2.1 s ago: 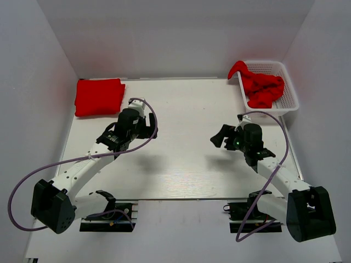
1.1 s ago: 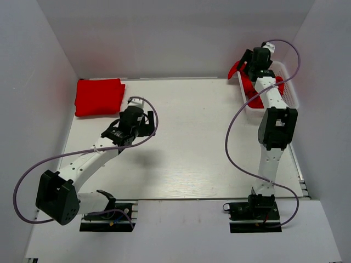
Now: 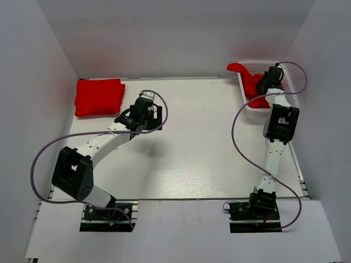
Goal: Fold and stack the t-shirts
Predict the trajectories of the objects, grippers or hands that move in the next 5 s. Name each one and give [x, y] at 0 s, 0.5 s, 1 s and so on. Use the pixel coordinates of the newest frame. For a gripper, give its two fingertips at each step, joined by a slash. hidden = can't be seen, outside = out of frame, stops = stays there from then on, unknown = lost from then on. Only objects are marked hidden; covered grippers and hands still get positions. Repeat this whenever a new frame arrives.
red t-shirt: [259, 88] [271, 59] [237, 71] [196, 101] [186, 133] [186, 133] [185, 134] [182, 136] [180, 138] stops
robot's left gripper: [142, 123]/[159, 124] [137, 122]/[155, 122] [135, 124]/[153, 123] [129, 131]/[147, 128] [143, 134]/[160, 134] [152, 150]/[166, 151] [159, 148]/[166, 148] [152, 152]/[152, 152] [148, 157]/[148, 157] [147, 159]/[147, 159] [139, 146]/[139, 146]
robot's right gripper: [259, 84]/[259, 84] [284, 32]/[285, 33] [257, 20]/[258, 19] [201, 93]/[204, 92] [201, 127]/[211, 125] [211, 128]/[224, 126] [200, 122]/[213, 118] [173, 109]/[183, 99] [154, 123]/[163, 112] [157, 118]/[164, 112] [171, 104]/[171, 104]

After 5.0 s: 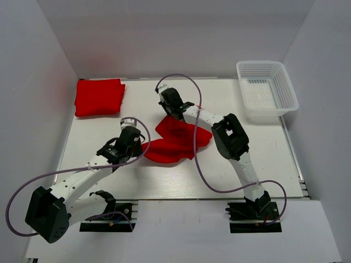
red t-shirt: [179, 137] [175, 112] [184, 101] [195, 119] [190, 142] [192, 157] [192, 155] [191, 152] [186, 143] [179, 124] [179, 124]
robot's left gripper: [140, 148]/[140, 148] [118, 105]/[118, 105] [74, 80]/[74, 80] [59, 67]/[59, 67] [117, 86]/[117, 86] [125, 106]/[140, 104] [138, 106]/[154, 105] [142, 119]/[157, 119] [129, 112]/[144, 109] [128, 95]/[142, 92] [131, 90]/[145, 87]
robot's right gripper: [170, 107]/[170, 107] [232, 53]/[232, 53] [303, 31]/[303, 31] outside [238, 34]/[238, 34] [208, 83]/[223, 79] [207, 94]/[223, 93] [211, 124]/[227, 125] [200, 113]/[214, 114] [192, 94]/[204, 94] [197, 87]/[211, 84]

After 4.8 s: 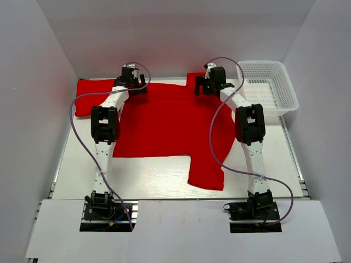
red t-shirt: [179, 124] [179, 124] [179, 124] [179, 124] [179, 124] [179, 124] [179, 124] [180, 123] [179, 117] [178, 112] [179, 109]
robot's left gripper: [132, 94]/[146, 91] [122, 103]/[138, 98] [109, 162]/[124, 152] [109, 162]/[122, 150] [117, 149]/[117, 149] [119, 153]/[119, 153] [120, 155]/[120, 155] [121, 157]/[121, 157] [122, 134]/[122, 134] [119, 126]/[119, 126] [119, 119]/[119, 119]
robot's right gripper: [194, 91]/[207, 90] [198, 106]/[213, 102] [207, 149]/[222, 147] [210, 157]/[225, 156] [213, 163]/[229, 162] [210, 178]/[226, 177] [215, 182]/[215, 182] [216, 174]/[216, 174] [217, 139]/[217, 139] [222, 113]/[222, 113] [221, 97]/[221, 97]

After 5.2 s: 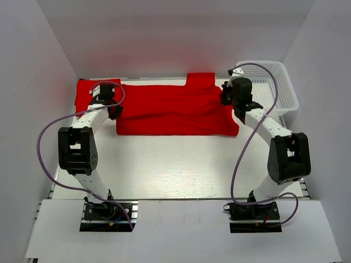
red t-shirt: [179, 108] [179, 107] [179, 107] [180, 112] [183, 132] [185, 140] stops
robot's left gripper: [119, 114]/[119, 114] [116, 115]/[128, 105] [121, 106]/[134, 97] [131, 122]/[144, 114] [128, 146]/[142, 137] [118, 144]/[133, 134] [116, 141]/[131, 132] [115, 142]/[130, 133] stops
robot's right gripper: [221, 95]/[221, 95] [213, 89]/[221, 88] [210, 95]/[225, 94] [209, 120]/[223, 122] [216, 146]/[230, 152] [217, 146]/[232, 147] [206, 130]/[221, 129] [204, 137]/[219, 131] [214, 136]/[214, 136] [207, 127]/[212, 126] [197, 130]/[213, 126]

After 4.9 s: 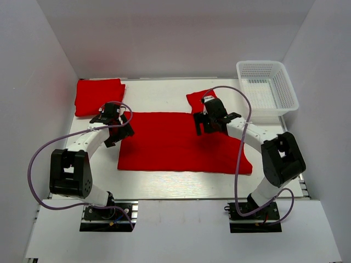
red t-shirt: [185, 139] [185, 139] [185, 139] [185, 139] [185, 139] [185, 139] [185, 139] [184, 142] [184, 147] stops
robot's left gripper: [115, 144]/[131, 136] [117, 129]/[133, 122] [119, 119]/[134, 113] [121, 118]/[133, 114] [128, 115]/[128, 115] [129, 115]/[129, 115] [129, 117]/[129, 117] [126, 119]/[126, 119] [124, 123]/[124, 123] [122, 123]/[122, 123] [121, 126]/[121, 126]
robot's right gripper: [197, 131]/[213, 127] [198, 116]/[214, 114] [198, 88]/[213, 88] [202, 91]/[216, 92] [201, 89]/[214, 90] [206, 93]/[206, 93] [207, 98]/[207, 98] [218, 111]/[218, 111] [230, 121]/[230, 121] [233, 145]/[233, 145] [234, 144]/[234, 144]

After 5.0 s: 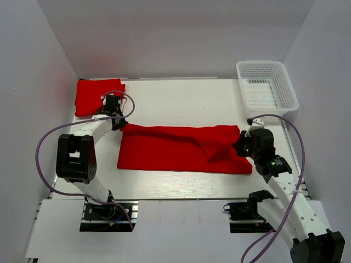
red t-shirt: [184, 149] [184, 150] [184, 150] [184, 151] [183, 154] [183, 154] [184, 154] [183, 149] [187, 143] [192, 146] [192, 146]
robot's left gripper: [121, 126]/[121, 126] [101, 129]/[115, 118] [122, 124]/[137, 117] [123, 148]/[137, 141] [118, 143]/[133, 135] [124, 141]/[138, 133] [125, 159]/[140, 151] [130, 160]/[144, 153] [160, 169]/[173, 164] [173, 182]/[190, 187] [152, 150]/[171, 152]
robot's right gripper: [234, 144]/[234, 144] [233, 152]/[250, 158] [215, 144]/[229, 146] [212, 148]/[226, 153] [212, 146]/[225, 151] [213, 145]/[226, 151] [214, 144]/[228, 150] [208, 131]/[221, 137] [195, 106]/[206, 111] [195, 106]/[208, 109] [196, 114]/[210, 114]

